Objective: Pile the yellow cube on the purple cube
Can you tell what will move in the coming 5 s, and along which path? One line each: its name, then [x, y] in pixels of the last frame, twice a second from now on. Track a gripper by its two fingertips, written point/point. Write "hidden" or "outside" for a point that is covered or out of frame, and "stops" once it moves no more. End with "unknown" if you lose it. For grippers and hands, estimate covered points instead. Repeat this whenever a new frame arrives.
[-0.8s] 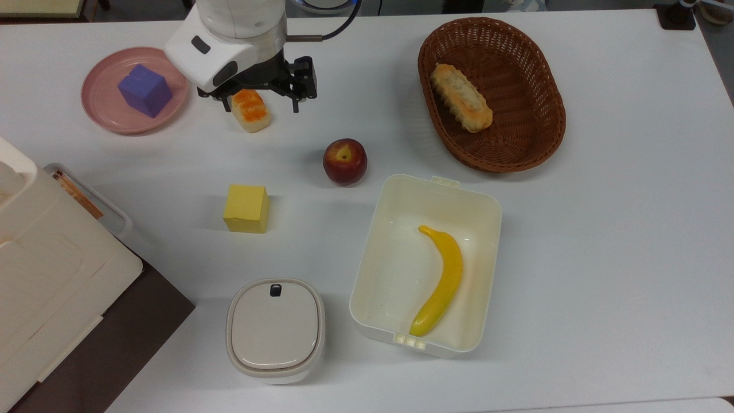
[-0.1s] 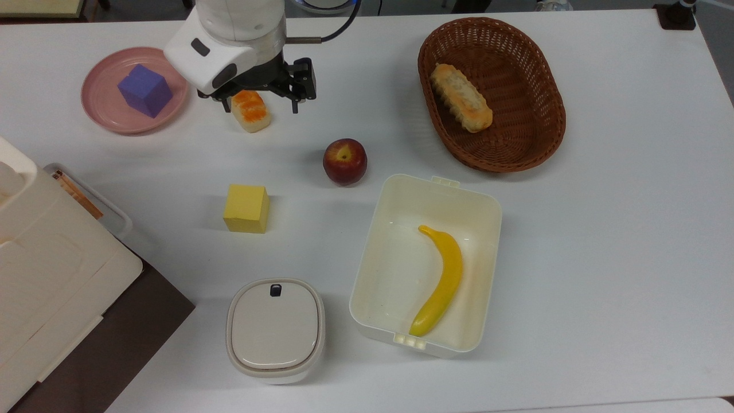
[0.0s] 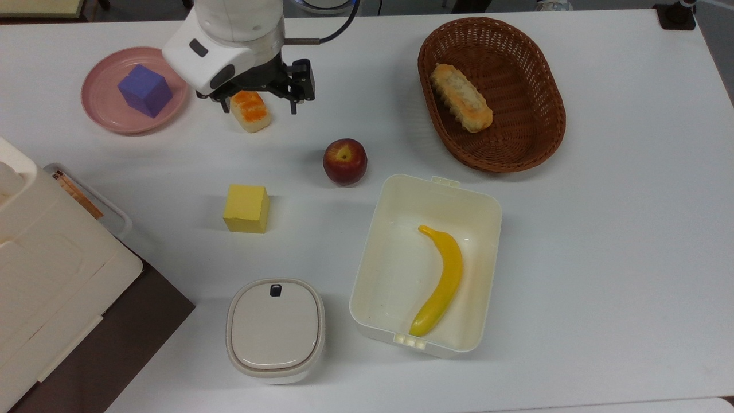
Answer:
yellow cube: [247, 209] [247, 209] [247, 209] [247, 209] [241, 208] [218, 186] [172, 121] [147, 73] [133, 58] [128, 60] [133, 66]
gripper: [229, 107]/[290, 108] [219, 141]/[277, 148] [221, 179]/[274, 186] [226, 193]/[277, 200] [230, 199]/[265, 204] [204, 180]/[235, 185] [154, 110]/[189, 115] [125, 57]/[159, 57] [116, 49]/[146, 46] [112, 57]/[140, 51] [107, 63]/[148, 52]

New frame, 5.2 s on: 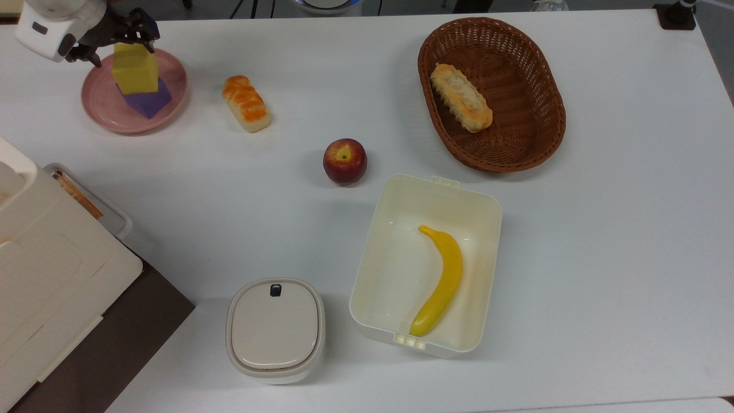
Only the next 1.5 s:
gripper: [102, 63]/[151, 50] [98, 49]/[151, 35] [163, 57]/[224, 55] [218, 69]/[280, 67]

